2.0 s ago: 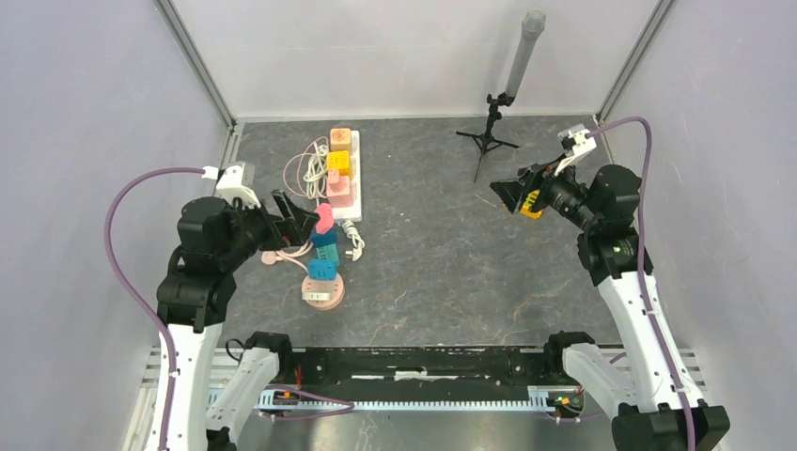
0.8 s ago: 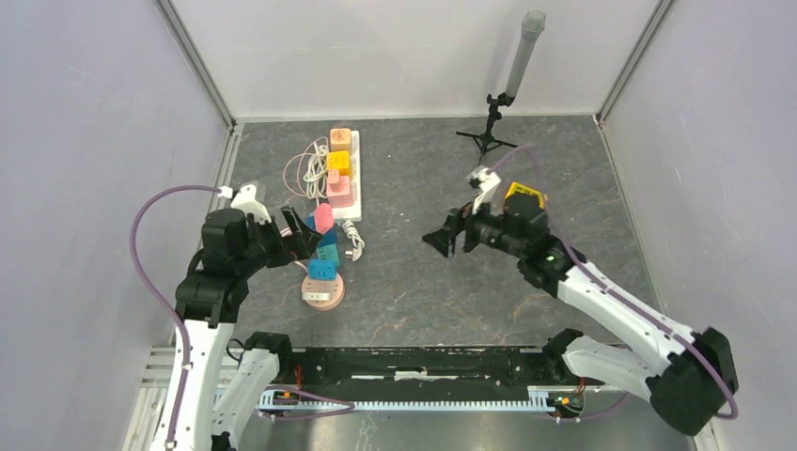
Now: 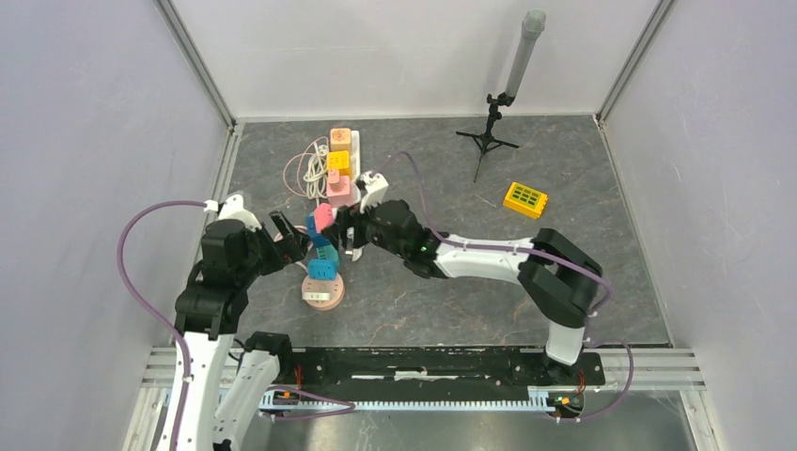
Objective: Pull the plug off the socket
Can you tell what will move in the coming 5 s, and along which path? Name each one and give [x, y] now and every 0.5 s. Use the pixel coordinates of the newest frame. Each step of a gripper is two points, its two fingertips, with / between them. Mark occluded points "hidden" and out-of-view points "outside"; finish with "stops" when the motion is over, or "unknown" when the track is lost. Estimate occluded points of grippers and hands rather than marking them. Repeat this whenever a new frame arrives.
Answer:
pink square plug: [324, 218] [323, 217] [339, 216] [340, 216] [335, 217] [335, 217] [328, 200] [354, 190] [442, 218] [453, 201] [443, 206]
robot's left gripper: [274, 249]/[307, 236] [283, 247]/[311, 231] [308, 241]/[327, 229] [325, 232]/[335, 224] [323, 236]/[329, 230] [324, 236]/[329, 231] [324, 235]/[328, 231] [321, 239]/[331, 230] [305, 230]/[332, 212] [314, 248]/[339, 232] [317, 247]/[342, 232]
robot's right gripper: [323, 230]/[345, 219] [321, 221]/[332, 219] [341, 217]/[345, 216] [342, 218]/[346, 218] [336, 221]/[340, 220] [335, 220]/[338, 219] [332, 210]/[335, 209] [355, 180]/[359, 179] [451, 218]/[455, 218] [454, 201]/[458, 202] [449, 203]/[456, 206]

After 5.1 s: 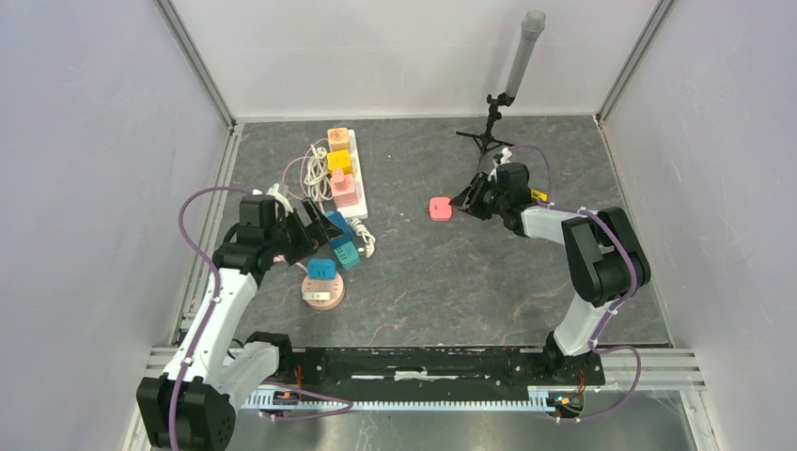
dark blue cube plug: [336, 229] [336, 229] [336, 230] [336, 231] [337, 232] hidden hidden hidden [355, 233] stops
teal power strip: [340, 240] [340, 240] [340, 240] [340, 240] [341, 242] [350, 246] [354, 248] stops
robot's left gripper: [317, 248]/[342, 232] [316, 249]/[341, 233] [296, 245]/[322, 228] [280, 243]/[305, 225] [283, 247]/[306, 230] [316, 247]/[330, 235] [330, 236]/[339, 228] [335, 233]/[340, 229] stops
robot's right gripper: [451, 203]/[458, 207] [436, 203]/[455, 207] [365, 230]/[393, 217] [326, 233]/[353, 216] [325, 232]/[343, 220] [340, 238]/[359, 226] stops

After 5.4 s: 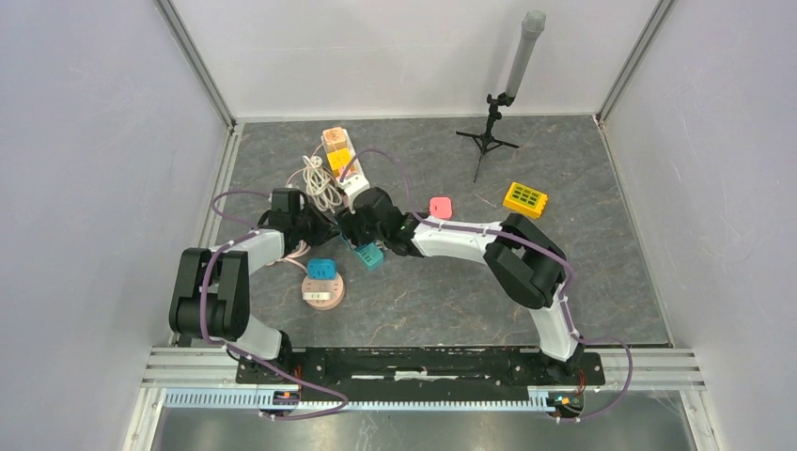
dark blue cube plug: [357, 232] [358, 230] [359, 230] [358, 230] [356, 223] [360, 208] [421, 197] [447, 218] [437, 233] [436, 237] [451, 237]
robot's left gripper: [339, 231]/[341, 229] [339, 231]/[341, 229] [339, 231]/[341, 229] [335, 230]/[336, 228] [340, 231]/[341, 230] [337, 231]/[338, 230] [330, 219]/[346, 204] [293, 223]/[323, 207] [288, 234]/[318, 218] [288, 238]/[319, 222] [290, 242]/[321, 227]
robot's right gripper: [344, 235]/[362, 222] [344, 233]/[363, 221] [344, 233]/[363, 222] [340, 230]/[358, 219] [346, 228]/[366, 218] [339, 205]/[359, 195] [415, 194]/[437, 188] [438, 212]/[457, 212] [429, 226]/[444, 228] [429, 229]/[444, 232] [436, 223]/[462, 223]

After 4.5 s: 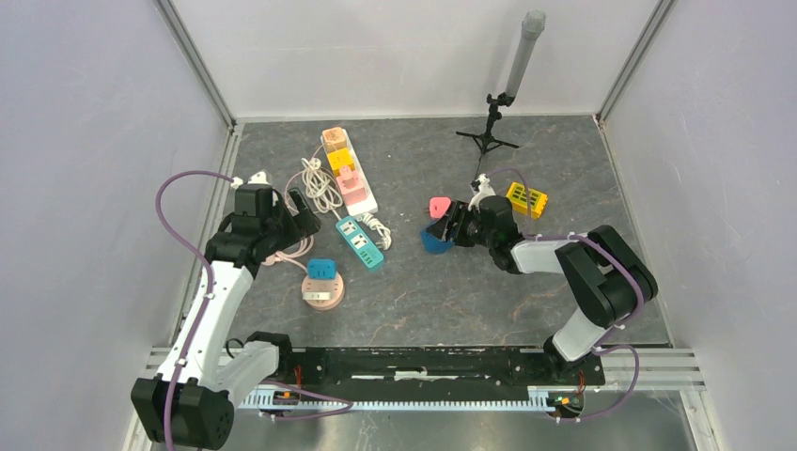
light blue square plug: [321, 269] [321, 269] [321, 269] [321, 269] [320, 271] [352, 274] [356, 273] [356, 274] [351, 272] [346, 268] [345, 267]
round pink socket: [323, 290] [323, 290] [323, 290] [322, 290] [321, 293] [350, 294] [356, 293] [355, 294] [349, 292] [342, 288] [342, 286]
small white plug: [318, 297] [318, 297] [318, 297] [317, 297] [310, 300] [339, 298] [349, 300] [348, 301] [338, 298] [330, 293] [330, 292]
robot's left gripper: [288, 238]/[319, 222] [290, 242]/[321, 227] [282, 244]/[314, 229] [270, 246]/[303, 229] [273, 250]/[306, 232] [295, 260]/[325, 244] [322, 281]/[339, 267] [324, 285]/[338, 273] [319, 287]/[336, 273] [318, 289]/[334, 274] [323, 294]/[334, 283]
robot's right gripper: [429, 229]/[444, 232] [437, 223]/[463, 223] [373, 256]/[393, 240] [330, 270]/[344, 256] [323, 268]/[325, 266] [361, 269]/[362, 267] [357, 270]/[368, 261] [347, 271]/[353, 261] [346, 267]/[349, 264] [341, 260]/[344, 257] [338, 260]/[343, 256]

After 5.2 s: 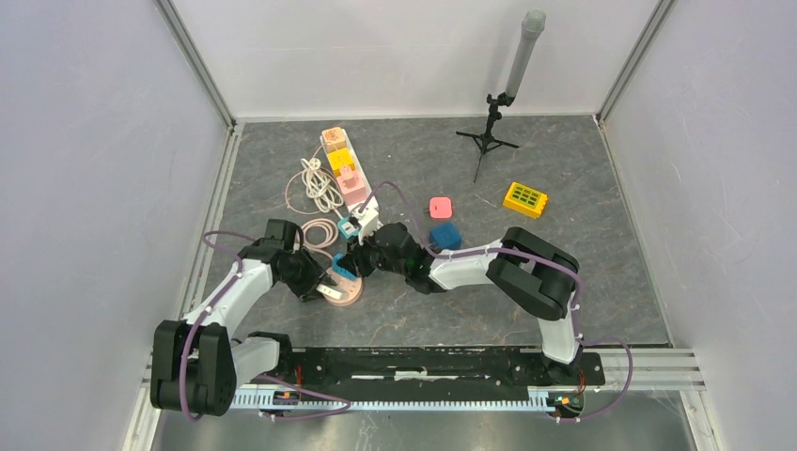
light blue square plug: [345, 267] [345, 265] [349, 265] [347, 266] [347, 265] [347, 263] [343, 261] [336, 258] [375, 244] [435, 221] [477, 224]
robot's left gripper: [323, 295]/[334, 284] [323, 294]/[334, 283] [324, 294]/[335, 283] [324, 294]/[335, 283] [325, 294]/[335, 283] [325, 293]/[335, 283] [325, 293]/[335, 282] [325, 292]/[335, 282] [318, 293]/[334, 277] [307, 267]/[333, 247] [299, 263]/[329, 245]
robot's right gripper: [338, 262]/[342, 259] [341, 262]/[344, 259] [343, 262]/[345, 260] [343, 263]/[345, 261] [343, 262]/[345, 260] [341, 261]/[343, 259] [342, 260]/[344, 258] [334, 254]/[335, 252] [350, 234]/[353, 233] [427, 216]/[430, 215] [485, 217]/[488, 216]

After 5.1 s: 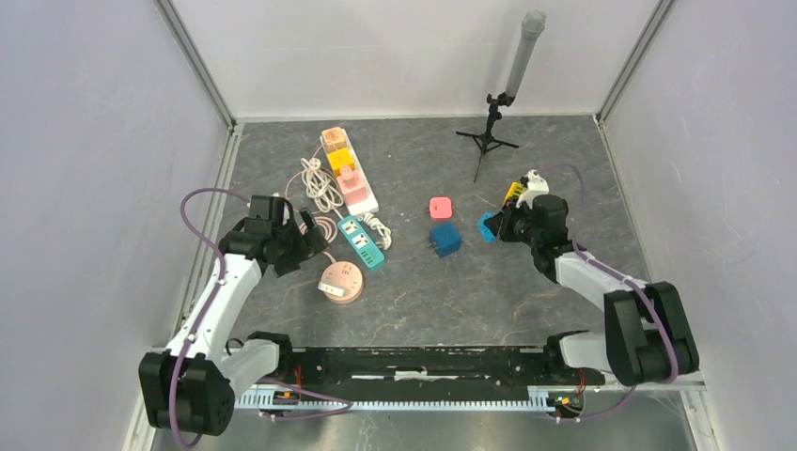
robot's left gripper: [300, 264]/[329, 247] [297, 264]/[327, 246] [288, 263]/[319, 245] [282, 259]/[313, 240] [282, 260]/[312, 241] [289, 264]/[318, 244] [314, 278]/[334, 260] [322, 282]/[337, 267] stops
robot's right gripper: [486, 222]/[489, 222] [484, 230]/[493, 232] [490, 222]/[511, 225] [407, 256]/[422, 238] [342, 288]/[356, 261] [330, 293]/[339, 271] [333, 281]/[335, 277] stops

